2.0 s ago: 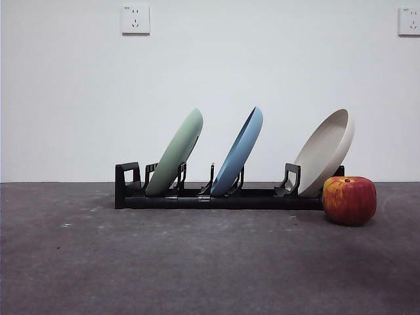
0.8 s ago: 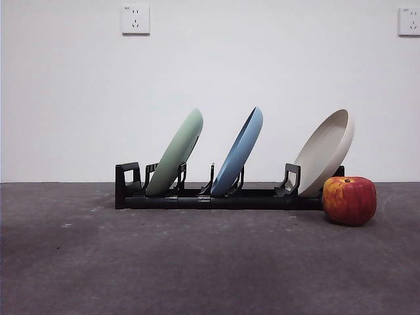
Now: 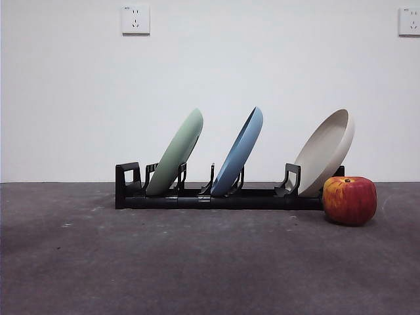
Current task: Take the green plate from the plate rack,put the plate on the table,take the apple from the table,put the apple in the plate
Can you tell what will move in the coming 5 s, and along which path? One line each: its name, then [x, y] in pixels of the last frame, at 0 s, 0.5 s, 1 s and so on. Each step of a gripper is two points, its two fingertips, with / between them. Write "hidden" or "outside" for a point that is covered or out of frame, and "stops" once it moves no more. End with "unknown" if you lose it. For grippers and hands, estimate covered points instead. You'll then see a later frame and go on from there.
green plate: [175, 152] [175, 152] [175, 152] [175, 152] [175, 150] [173, 119] [165, 48] [200, 103] [223, 226] [223, 236] [228, 237]
left gripper: outside outside [167, 94]/[204, 85] [179, 132]/[207, 131] [189, 133]/[197, 135] [183, 97]/[191, 99] [176, 19]/[182, 20] [209, 93]/[215, 95] [218, 226]/[222, 244] [216, 238]/[224, 265] [256, 70]/[287, 85]

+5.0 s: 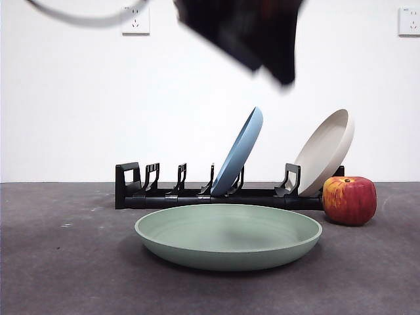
red apple: [349, 201] [349, 201] [349, 201] [350, 201] [322, 142] [241, 213] [239, 211] stops
right gripper: outside [347, 111]/[405, 130] [323, 195]/[379, 196] [329, 205]/[377, 202] [297, 142]/[349, 144] [218, 220]/[273, 208] [215, 215]/[271, 206] [209, 171]/[271, 174] outside outside outside

